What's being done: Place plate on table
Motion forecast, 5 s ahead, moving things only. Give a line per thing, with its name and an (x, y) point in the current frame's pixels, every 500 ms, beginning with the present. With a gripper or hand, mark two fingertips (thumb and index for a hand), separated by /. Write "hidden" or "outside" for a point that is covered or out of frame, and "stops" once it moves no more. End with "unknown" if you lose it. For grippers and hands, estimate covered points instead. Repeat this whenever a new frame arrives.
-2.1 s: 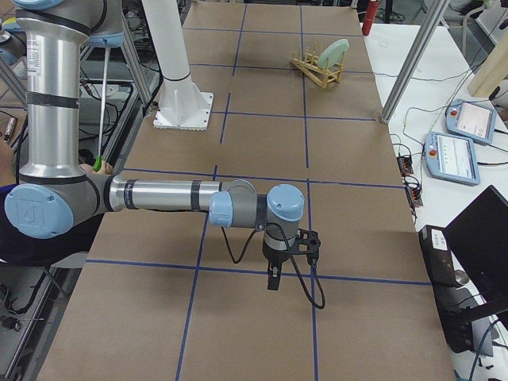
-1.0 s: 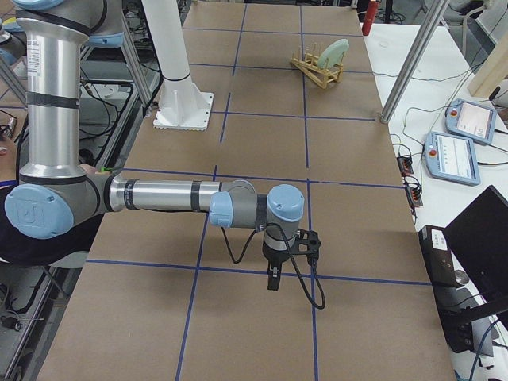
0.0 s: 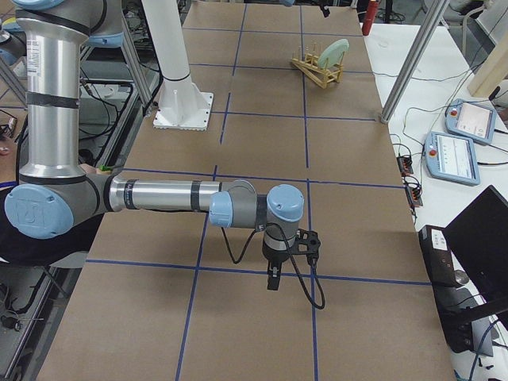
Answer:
pale green plate: (333, 53) (333, 53) (333, 53) (333, 53) (334, 53) (334, 54) (335, 54) (335, 54) (336, 54) (337, 53) (338, 41)
human hand: (97, 171)/(107, 172) (97, 171)/(107, 173) (97, 171)/(107, 173) (97, 171)/(107, 173) (96, 170)/(105, 173) (95, 170)/(103, 174) (94, 169)/(100, 169) (93, 168)/(98, 165) (94, 169)/(101, 169) (94, 169)/(103, 173) (94, 169)/(103, 173)
robot's left gripper: (325, 26)/(327, 23) (330, 47)/(338, 42) (334, 51)/(341, 46) (339, 45)/(343, 42) (340, 43)/(342, 42) (341, 45)/(344, 43) (341, 46)/(344, 45) (340, 48)/(343, 46) (340, 49)/(342, 48) (341, 48)/(341, 47) (343, 34)/(343, 34)

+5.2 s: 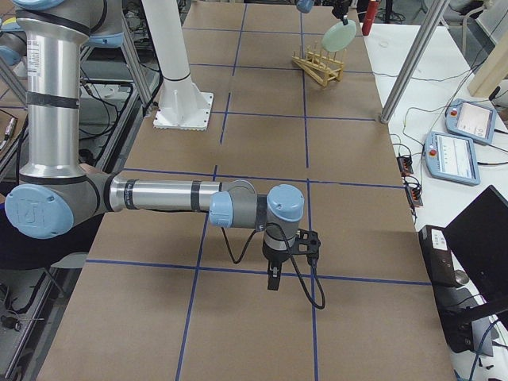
pale green plate: (339, 36) (338, 21) (325, 12) (307, 29) (289, 52) (282, 67) (276, 81) (275, 83) stops
robot's left gripper: (343, 27)/(343, 27) (343, 11)/(343, 11) (329, 1)/(330, 1) (308, 24)/(308, 23) (286, 57)/(286, 57) (274, 80)/(274, 80) (266, 93)/(266, 93) (269, 88)/(265, 96) (292, 59)/(284, 71) (315, 27)/(305, 37) (311, 13)/(304, 19)

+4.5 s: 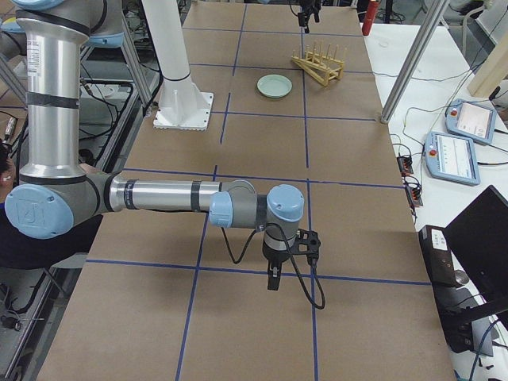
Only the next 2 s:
robot's left gripper: (315, 26)/(305, 36) (310, 13)/(303, 19) outside/(292, 5) outside/(286, 4) outside/(284, 1)

